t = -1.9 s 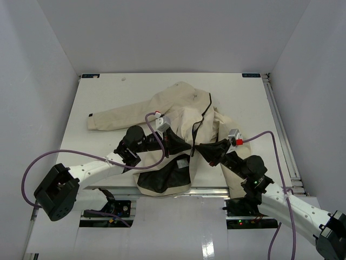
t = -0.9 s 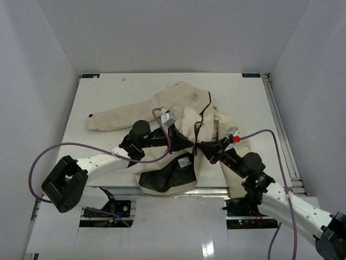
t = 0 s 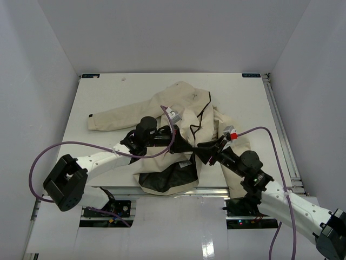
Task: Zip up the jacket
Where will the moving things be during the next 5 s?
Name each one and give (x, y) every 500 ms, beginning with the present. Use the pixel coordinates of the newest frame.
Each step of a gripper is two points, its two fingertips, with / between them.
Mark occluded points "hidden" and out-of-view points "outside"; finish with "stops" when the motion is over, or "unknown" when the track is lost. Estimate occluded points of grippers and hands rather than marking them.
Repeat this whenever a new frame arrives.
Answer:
robot's left gripper: (193, 149)/(193, 149) (192, 150)/(192, 150) (190, 149)/(190, 149) (189, 151)/(189, 151) (189, 151)/(189, 151) (189, 152)/(189, 152) (188, 152)/(188, 152) (188, 150)/(188, 150) (188, 148)/(188, 148) (187, 151)/(187, 151) (187, 153)/(187, 153)
robot's right gripper: (192, 148)/(195, 145) (194, 153)/(198, 149) (194, 157)/(203, 150) (194, 144)/(205, 138) (189, 161)/(196, 157) (184, 167)/(191, 163) (183, 167)/(187, 165) (187, 159)/(187, 159) (189, 152)/(189, 152) (185, 141)/(192, 139) (194, 140)/(204, 137)

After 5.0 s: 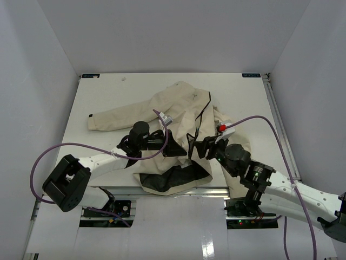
robot's left gripper: (187, 153)/(187, 153) (187, 153)/(187, 153) (187, 153)/(187, 153) (187, 153)/(187, 153) (188, 153)/(188, 153) (188, 152)/(188, 152) (188, 150)/(188, 150) (177, 134)/(183, 139) (173, 138)/(182, 145) (175, 141)/(184, 150) (180, 144)/(188, 153)
robot's right gripper: (194, 142)/(204, 138) (189, 145)/(198, 142) (188, 145)/(195, 142) (190, 144)/(193, 143) (191, 142)/(191, 142) (190, 138)/(190, 138) (191, 137)/(191, 137) (189, 142)/(189, 142) (187, 135)/(187, 135) stops

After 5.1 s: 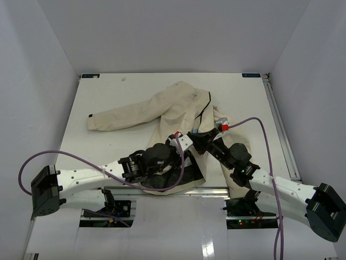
robot's left gripper: (180, 145)/(188, 153) (185, 149)/(185, 149) (181, 149)/(181, 149) (177, 149)/(177, 149) (173, 149)/(173, 149) (168, 155)/(168, 155) (158, 154)/(158, 154) (143, 150)/(157, 152) (173, 129)/(188, 138) (182, 127)/(193, 137) (182, 132)/(182, 132)
robot's right gripper: (187, 133)/(187, 133) (187, 133)/(187, 133) (187, 130)/(187, 130) (190, 122)/(190, 122) (191, 104)/(191, 104) (205, 92)/(205, 92) (213, 79)/(213, 79) (216, 87)/(216, 87) (207, 105)/(207, 105) (208, 111)/(208, 111) (212, 107)/(212, 107)

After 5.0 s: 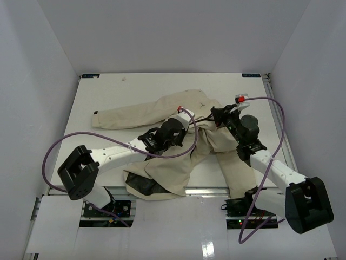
beige jacket: (181, 140) (180, 139) (180, 139) (180, 138) (187, 133) (193, 131) (193, 132) stops
robot's left gripper: (182, 132)/(182, 132) (169, 130)/(169, 130) (159, 128)/(159, 128) (154, 124)/(154, 124) (154, 118)/(167, 120) (143, 128)/(155, 128) (143, 144)/(144, 143) (139, 133)/(139, 133) (140, 119)/(153, 117) (147, 111)/(162, 111) (168, 122)/(182, 130)
robot's right gripper: (212, 108)/(212, 108) (216, 99)/(216, 99) (227, 95)/(227, 95) (237, 88)/(237, 88) (248, 78)/(248, 78) (235, 76)/(246, 79) (213, 114)/(228, 115) (230, 132)/(237, 134) (236, 130)/(243, 133) (222, 113)/(238, 116) (221, 123)/(237, 122)

